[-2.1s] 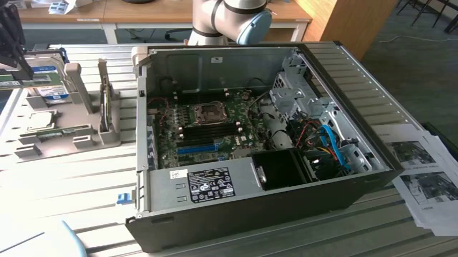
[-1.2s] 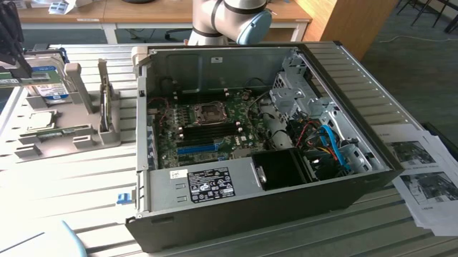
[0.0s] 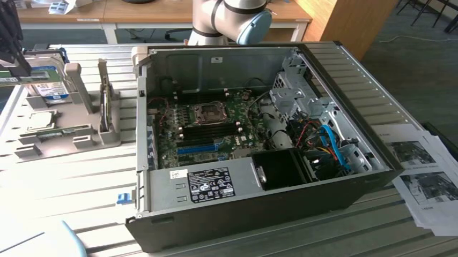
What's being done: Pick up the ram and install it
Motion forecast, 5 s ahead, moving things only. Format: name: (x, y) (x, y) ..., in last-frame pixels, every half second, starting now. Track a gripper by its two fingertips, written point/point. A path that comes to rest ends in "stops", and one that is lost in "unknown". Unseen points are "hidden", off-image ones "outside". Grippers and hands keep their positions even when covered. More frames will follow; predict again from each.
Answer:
green RAM stick: (12, 78) (16, 77) (23, 77) (30, 77) (37, 77) (44, 76) (52, 76) (60, 75) (68, 75) (77, 74) (84, 74)
black robot gripper: (21, 76)/(22, 74) (25, 76)/(26, 73) (33, 76)/(33, 73) (40, 76)/(41, 73) (49, 75)/(50, 72) (58, 75)/(58, 72) (66, 74)/(67, 71) (74, 74)/(75, 71) (82, 73)/(83, 71) (90, 73)/(91, 70) (97, 73)/(98, 70)

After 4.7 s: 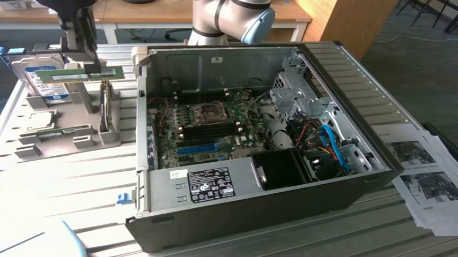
green RAM stick: (80, 74) (87, 74) (94, 74) (101, 74) (108, 73) (115, 73) (122, 73) (129, 72) (135, 72) (141, 72) (147, 72)
black robot gripper: (93, 73)/(94, 70) (100, 73)/(101, 70) (107, 72)/(108, 70) (114, 72)/(115, 69) (122, 72)/(122, 69) (129, 71)/(129, 69) (135, 71)/(136, 69) (142, 71)/(142, 68) (148, 71)/(148, 68) (154, 70)/(154, 67) (160, 70)/(160, 67)

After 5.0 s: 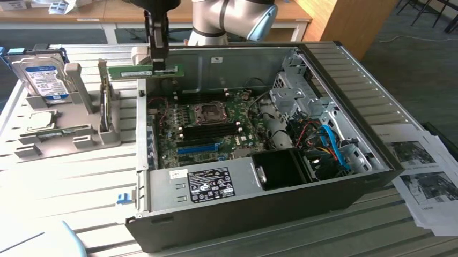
green RAM stick: (147, 72) (152, 72) (157, 72) (161, 71) (166, 71) (170, 71) (177, 71) (183, 71) (189, 70) (196, 70) (201, 70)
black robot gripper: (160, 70)/(160, 67) (165, 70)/(165, 67) (170, 69)/(170, 67) (175, 69)/(175, 66) (180, 69)/(180, 66) (186, 69)/(186, 66) (192, 69)/(192, 66) (198, 69)/(198, 66) (204, 68)/(204, 65) (210, 68)/(210, 65) (214, 68)/(214, 65)

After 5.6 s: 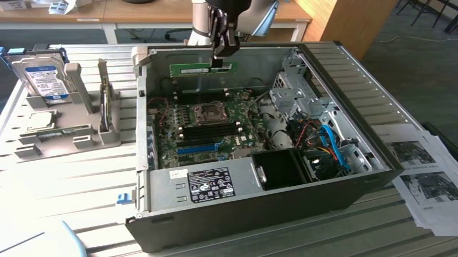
green RAM stick: (203, 70) (203, 71) (203, 73) (203, 76) (202, 78) (202, 80) (201, 82) (201, 84) (201, 86) (201, 87) (201, 89)
black robot gripper: (217, 68)/(217, 65) (216, 69)/(216, 66) (216, 71)/(216, 68) (216, 74)/(216, 71) (216, 76)/(216, 73) (216, 78)/(216, 75) (216, 80)/(216, 77) (215, 82)/(215, 79) (215, 83)/(215, 81) (215, 85)/(215, 82) (215, 87)/(215, 84)

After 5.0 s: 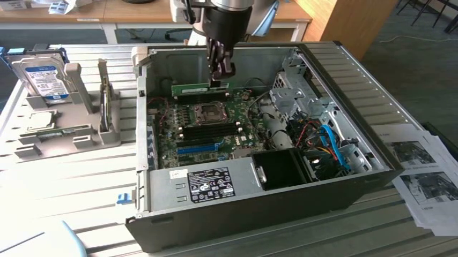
green RAM stick: (201, 89) (201, 90) (201, 89) (202, 89) (206, 88) (209, 88) stops
black robot gripper: (215, 87)/(215, 84) (215, 88)/(215, 85) (216, 87)/(216, 84) (216, 86)/(216, 84) (221, 86)/(221, 83) (224, 86)/(224, 83) stops

